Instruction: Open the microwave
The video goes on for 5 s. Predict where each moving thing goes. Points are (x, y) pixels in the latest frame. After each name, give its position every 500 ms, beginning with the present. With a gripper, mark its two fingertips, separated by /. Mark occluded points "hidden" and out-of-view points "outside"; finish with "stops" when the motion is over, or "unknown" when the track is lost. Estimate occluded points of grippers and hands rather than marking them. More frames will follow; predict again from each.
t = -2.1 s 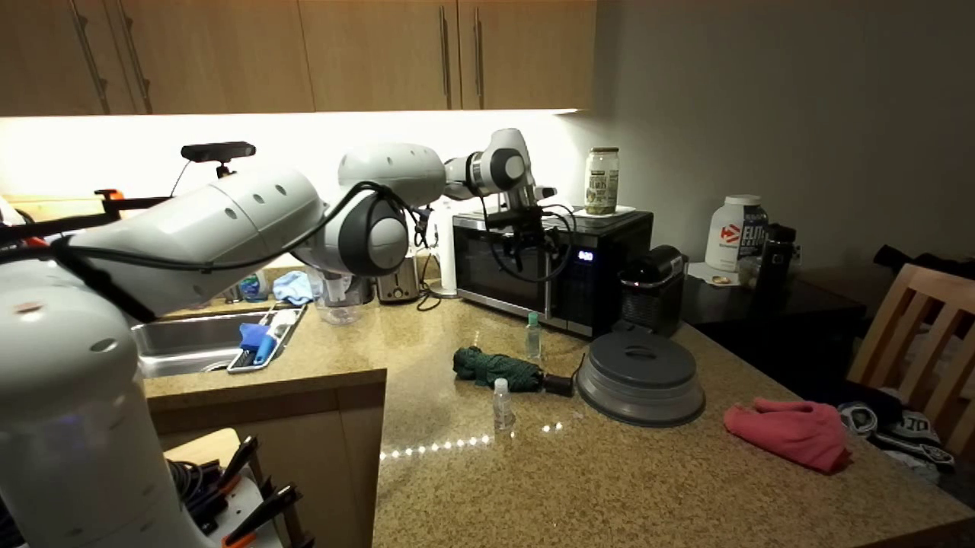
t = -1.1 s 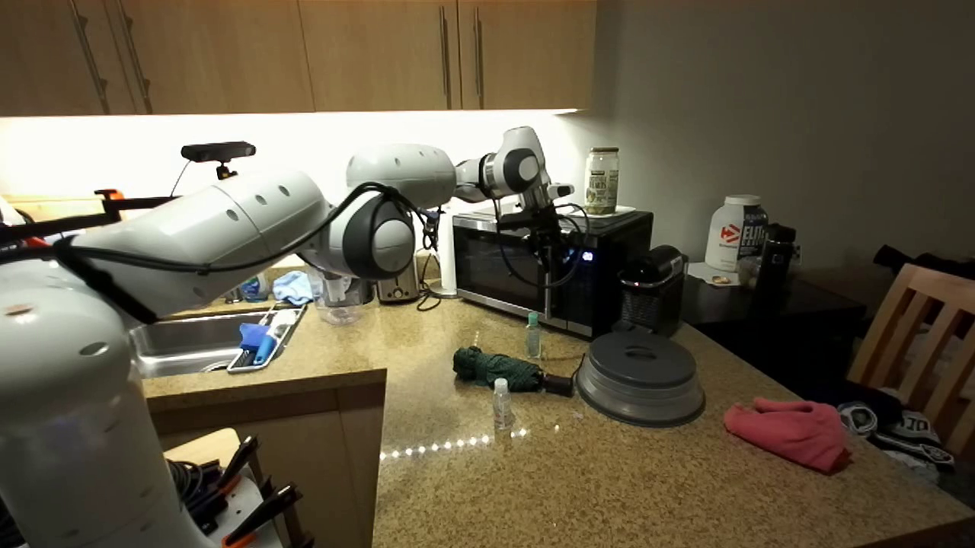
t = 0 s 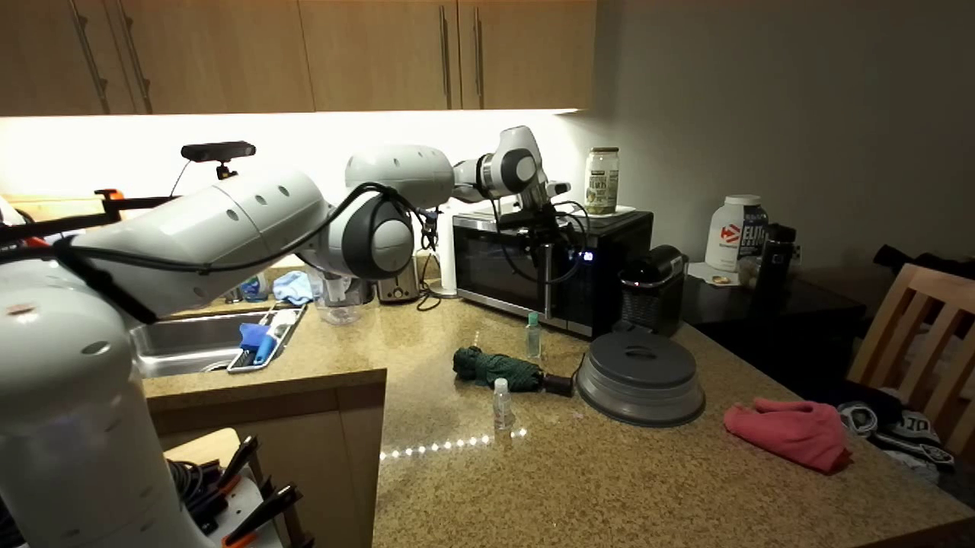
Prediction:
gripper: (570, 263)/(539, 266) (571, 258)/(544, 261) (562, 262)/(549, 263) (558, 263)/(549, 263) (558, 263)/(549, 263) (557, 263)/(548, 263) (553, 265)/(545, 265) (527, 280)/(520, 280) (528, 279)/(515, 279) (528, 278)/(513, 279) (533, 274)/(508, 276)

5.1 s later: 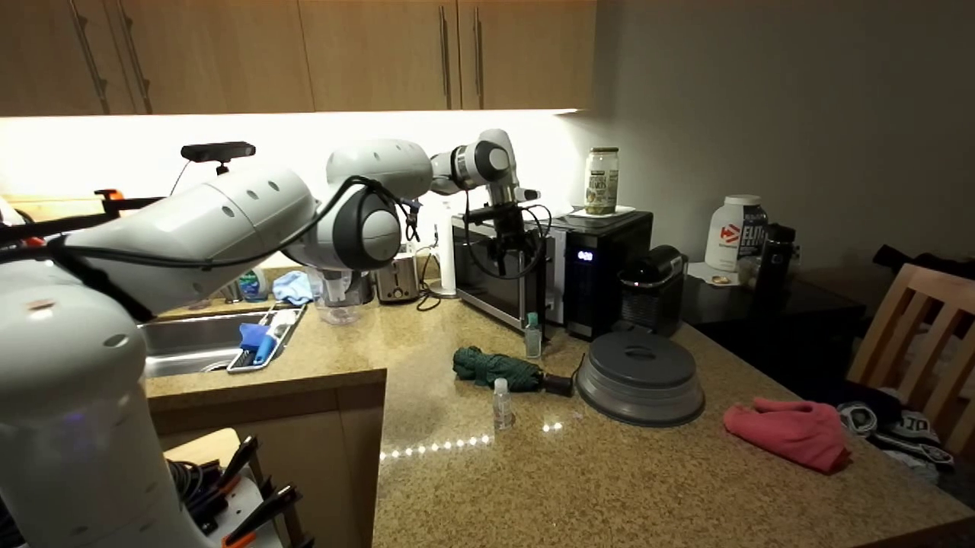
gripper: (533, 273)/(505, 275) (533, 269)/(507, 272) (535, 246)/(508, 250) (539, 243)/(511, 247) (548, 244)/(520, 248) (557, 243)/(529, 246) (564, 245)/(536, 247) (560, 243)/(532, 245) (553, 248)/(526, 249) (550, 250)/(523, 249) (545, 252)/(518, 252)

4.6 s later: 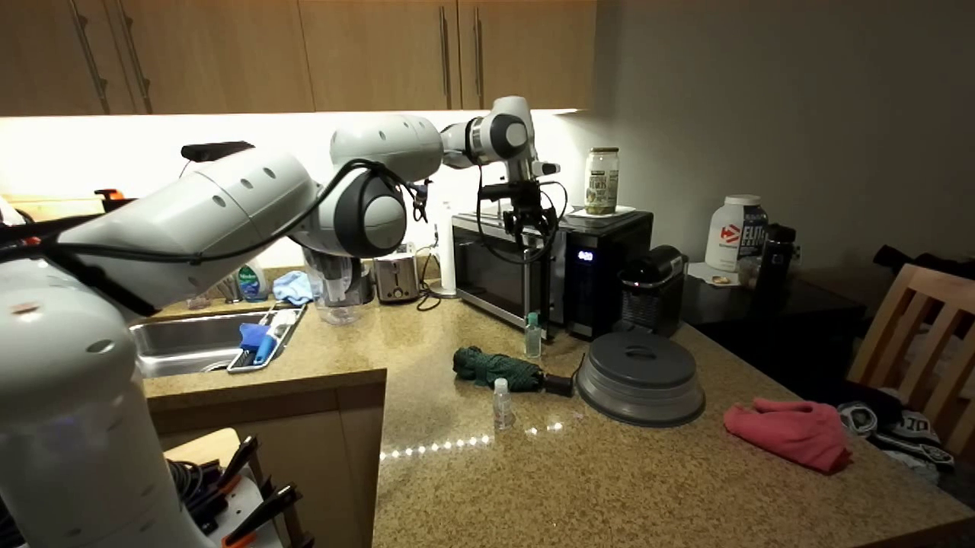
gripper: (548, 250)/(523, 250) (544, 255)/(517, 254) (538, 269)/(516, 268) (533, 273)/(525, 272) (532, 273)/(525, 273) (530, 274)/(523, 274) (530, 274)/(524, 273) (532, 273)/(526, 273) (526, 275)/(520, 274) (513, 277)/(506, 277) (497, 280)/(481, 280)

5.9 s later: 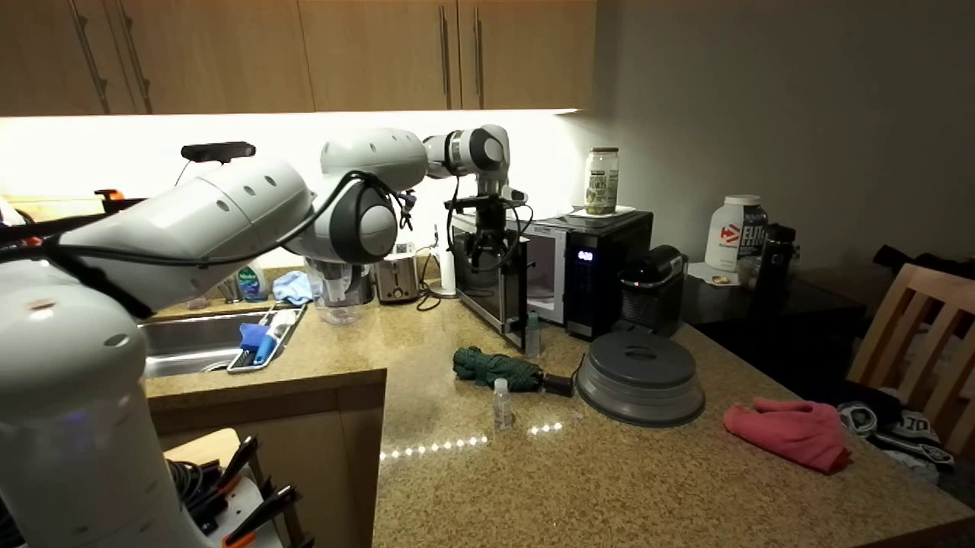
gripper: (503, 274)/(477, 274) (495, 262)/(467, 261) (487, 241)/(459, 240) (503, 230)/(474, 229) (535, 229)/(506, 225) (536, 229)/(508, 225) (536, 229)/(508, 225) (541, 231)/(513, 227) (553, 230)/(525, 226) (565, 227)/(536, 223) (566, 240)/(536, 236)

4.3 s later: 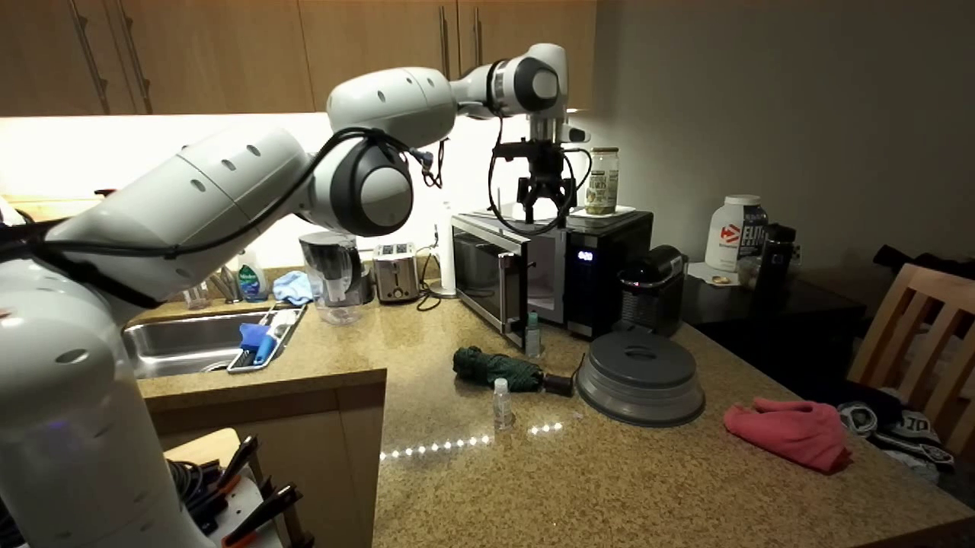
black microwave door: (491, 279) (491, 279) (491, 279) (494, 277) (491, 278) (482, 281) (459, 284) (441, 286) (436, 286) (436, 286) (414, 282)
gripper: (560, 228)/(532, 224) (566, 234)/(537, 230) (568, 247)/(538, 244) (574, 253)/(545, 251) (576, 253)/(546, 251) (549, 260)/(519, 255) (513, 251)/(479, 241) (511, 248)/(477, 240) (511, 248)/(477, 240) (494, 257)/(461, 248) (438, 277)/(407, 267)

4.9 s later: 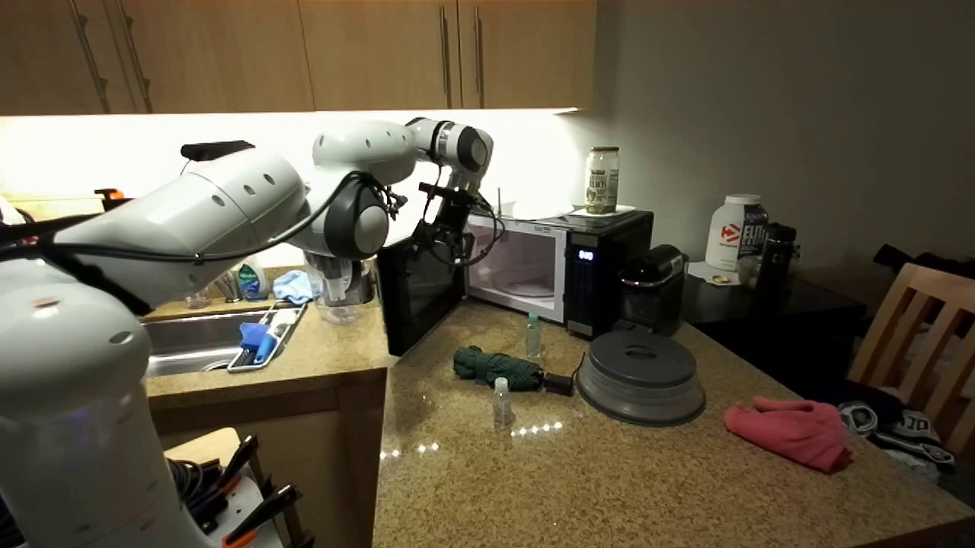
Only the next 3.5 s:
black microwave door: (421, 285) (397, 277) (413, 283) stops
gripper: (450, 273)/(418, 263) (428, 281)/(397, 271) (429, 281)/(398, 271) (433, 280)/(402, 271) (453, 270)/(423, 264) (464, 261)/(436, 256) stops

